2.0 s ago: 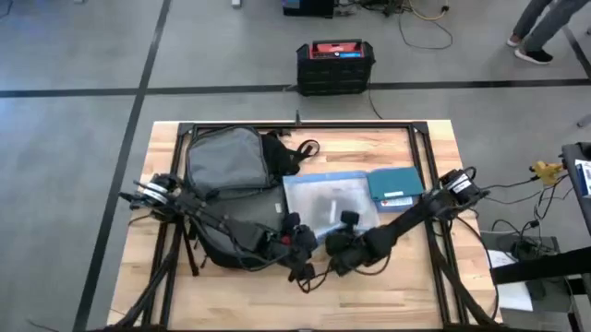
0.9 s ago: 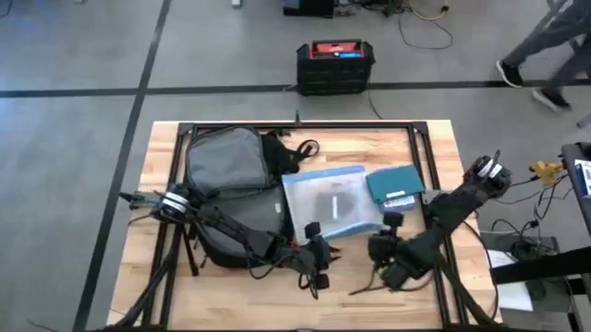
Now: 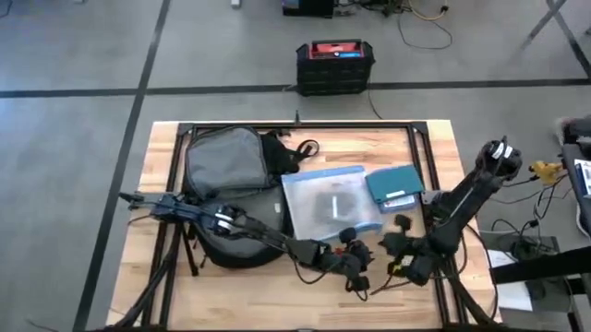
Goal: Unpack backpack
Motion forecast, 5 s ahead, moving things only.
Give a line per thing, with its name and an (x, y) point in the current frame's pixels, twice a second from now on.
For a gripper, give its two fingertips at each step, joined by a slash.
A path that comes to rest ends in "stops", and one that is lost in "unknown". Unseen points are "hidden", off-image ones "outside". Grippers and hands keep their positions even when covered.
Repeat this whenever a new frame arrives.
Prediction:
translucent zip pouch with blue trim: (331, 203) (330, 202) (330, 200) (331, 201) (331, 202) (331, 202) (331, 202) (329, 205) (328, 212) stops
left gripper: (373, 252)/(375, 259) (377, 231)/(380, 236) (365, 231)/(367, 234) (355, 245)/(356, 248) (346, 251)/(347, 254) (340, 254)/(342, 257) (343, 258)/(345, 261) (347, 267)/(349, 270) (348, 285)/(350, 288) (352, 274)/(355, 276) (355, 261)/(358, 263)
right gripper: (378, 243)/(380, 242) (388, 233)/(391, 230) (385, 231)/(389, 228) (377, 234)/(380, 230) (367, 246)/(370, 242) (373, 233)/(376, 229) (370, 230)/(374, 227) (358, 252)/(361, 249) (354, 283)/(356, 281) (356, 271)/(358, 268) (361, 254)/(363, 252)

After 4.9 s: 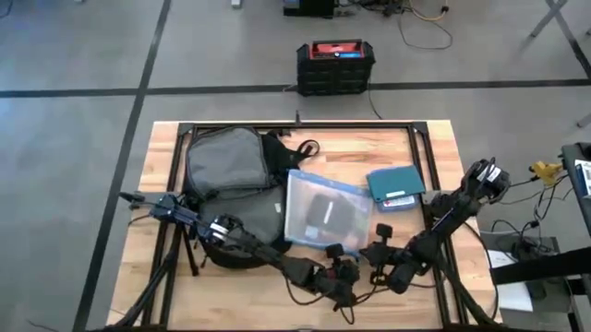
translucent zip pouch with blue trim: (328, 213) (334, 225) (341, 232) (347, 235) (351, 237) (350, 237) (348, 234) (344, 225) (341, 227) (339, 233) (356, 234)
blue plastic box with label: (392, 190) (395, 191) (396, 190) (395, 188) (395, 187) (395, 187) (396, 186) (398, 179) stops
left gripper: (356, 259)/(359, 261) (348, 267)/(351, 270) (329, 271)/(333, 274) (304, 272)/(308, 276) (295, 277)/(299, 280) (300, 272)/(304, 276) (287, 247)/(291, 253) (264, 226)/(269, 233) (257, 215)/(262, 224) (248, 185)/(251, 196) (251, 184)/(253, 193)
right gripper: (358, 252)/(361, 250) (369, 264)/(372, 262) (380, 271)/(382, 268) (390, 273)/(392, 270) (389, 272)/(392, 267) (378, 274)/(380, 262) (375, 279)/(372, 259) (365, 261)/(364, 249) (363, 257)/(361, 252) (363, 241)/(360, 235) (370, 218)/(368, 212)

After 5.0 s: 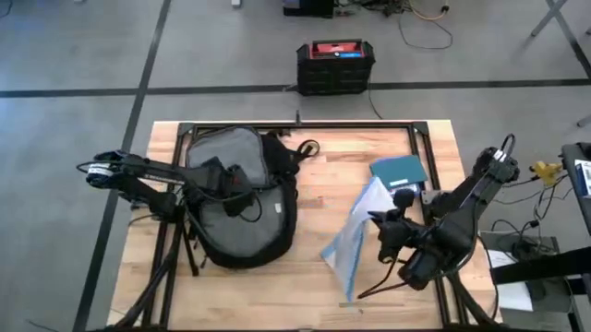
grey and black backpack: (240, 196) (246, 193) (260, 185) (274, 177) (288, 170) (290, 164) (299, 172) (305, 181) (303, 175) (302, 172) (307, 182)
translucent zip pouch with blue trim: (356, 234) (356, 214) (338, 211) (320, 208) (302, 205) (301, 189) (299, 184) (296, 183) (296, 174) (297, 168) (301, 175)
left gripper: (251, 184)/(253, 193) (261, 175)/(262, 180) (274, 170)/(275, 174) (287, 164)/(287, 168) (299, 159)/(300, 162) (297, 162)/(298, 165) (302, 162)/(303, 166) (308, 161)/(309, 165) (308, 158)/(309, 161) (307, 157)/(308, 161) (307, 169)/(308, 172)
right gripper: (370, 218)/(368, 212) (369, 208)/(365, 201) (347, 201)/(344, 194) (324, 193)/(323, 188) (302, 185)/(302, 181) (301, 168)/(302, 164) (304, 163)/(305, 159) (298, 167)/(299, 162) (290, 170)/(291, 165) (289, 175)/(288, 169) (310, 185)/(308, 174)

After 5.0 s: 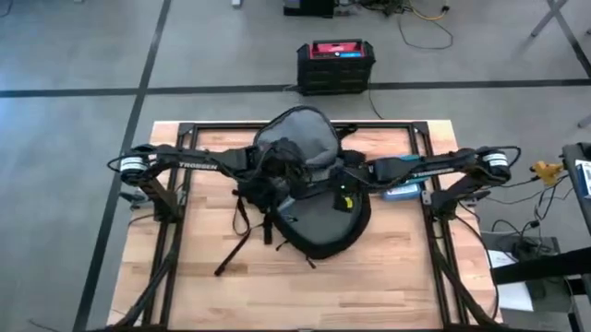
grey and black backpack: (307, 182) (295, 183) (287, 187) (298, 196) (298, 196) (297, 196) (294, 196) (290, 196) (285, 196) (277, 198) (271, 200)
translucent zip pouch with blue trim: (301, 175) (295, 174) (288, 178) (297, 186) (297, 186) (297, 186) (293, 186) (289, 186) (284, 187) (276, 189) (271, 191)
teal notebook: (398, 173) (398, 173) (398, 173) (398, 173) (398, 173) (395, 174) (381, 177) (366, 181) (355, 187) (350, 196) (348, 202)
blue plastic box with label: (398, 179) (398, 179) (398, 179) (398, 179) (398, 179) (395, 180) (382, 183) (369, 186) (359, 190) (354, 196) (352, 199)
left gripper: (307, 169)/(308, 172) (292, 176)/(293, 180) (285, 168)/(286, 176) (295, 162)/(298, 175) (290, 171)/(292, 182) (284, 187)/(285, 194) (278, 185)/(280, 193) (272, 184)/(274, 191) (268, 183)/(268, 191) (274, 179)/(273, 189) (299, 172)/(297, 184)
right gripper: (310, 185)/(308, 174) (365, 182)/(366, 170) (375, 182)/(376, 170) (379, 175)/(380, 164) (388, 160)/(393, 152) (400, 150)/(404, 141) (390, 162)/(393, 153) (379, 174)/(382, 164) (371, 187)/(373, 176) (372, 203)/(372, 191) (375, 215)/(374, 203)

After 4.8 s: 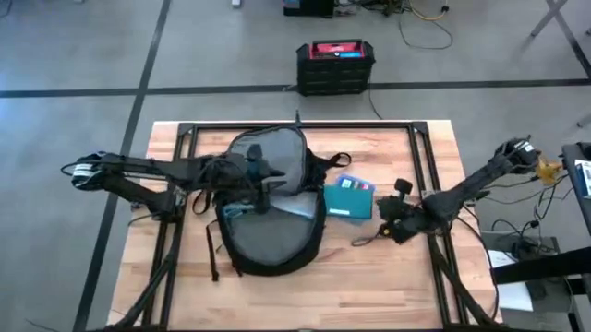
grey and black backpack: (271, 200) (271, 200) (270, 201) (269, 203) (267, 204) (262, 204) (261, 203) (262, 203) (267, 201) (273, 196) (275, 187)
translucent zip pouch with blue trim: (271, 191) (271, 191) (269, 192) (267, 193) (265, 195) (260, 194) (260, 194) (260, 193) (265, 191) (270, 186) (273, 177)
teal notebook: (348, 202) (348, 202) (347, 203) (345, 206) (343, 207) (343, 207) (334, 204) (317, 220) (288, 243) (273, 224) (287, 198)
left gripper: (285, 173)/(285, 183) (318, 171)/(316, 185) (332, 174)/(328, 189) (332, 181)/(328, 193) (331, 187)/(327, 196) (300, 184)/(295, 194) (261, 185)/(259, 198) (261, 191)/(260, 198) (267, 188)/(267, 193) (273, 179)/(273, 184) (271, 174)/(271, 178)
right gripper: (377, 213)/(376, 201) (373, 218)/(373, 206) (368, 220)/(369, 207) (363, 220)/(364, 205) (358, 220)/(360, 204) (364, 209)/(364, 202) (360, 206)/(359, 200) (342, 220)/(341, 215) (315, 234)/(315, 229) (300, 220)/(300, 215) (304, 203)/(304, 196)

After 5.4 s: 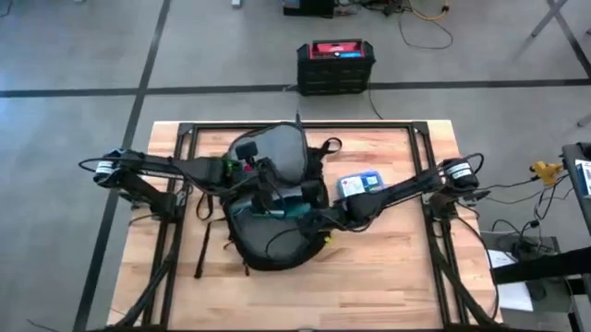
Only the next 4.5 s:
grey and black backpack: (276, 196) (272, 196) (272, 196) (272, 196) (271, 196) (266, 195) (258, 192) (249, 190) stops
translucent zip pouch with blue trim: (273, 186) (271, 186) (271, 186) (271, 186) (269, 187) (264, 186) (256, 183) (246, 181) stops
teal notebook: (281, 207) (283, 210) (282, 211) (281, 211) (280, 213) (273, 213) (264, 210) (253, 207) stops
blue plastic box with label: (361, 191) (362, 192) (362, 192) (360, 193) (347, 201) (336, 205) (335, 207) stops
left gripper: (275, 182)/(275, 186) (270, 185)/(269, 192) (294, 180)/(293, 190) (316, 179)/(314, 192) (324, 192)/(321, 204) (321, 193)/(318, 203) (316, 193)/(313, 204) (312, 197)/(309, 211) (316, 199)/(314, 219) (316, 199)/(314, 219)
right gripper: (299, 216)/(301, 203) (349, 202)/(352, 187) (365, 192)/(369, 180) (377, 185)/(380, 175) (365, 193)/(368, 183) (353, 201)/(356, 189) (352, 201)/(356, 190) (351, 202)/(352, 190) (344, 205)/(344, 191) (335, 207)/(337, 194)

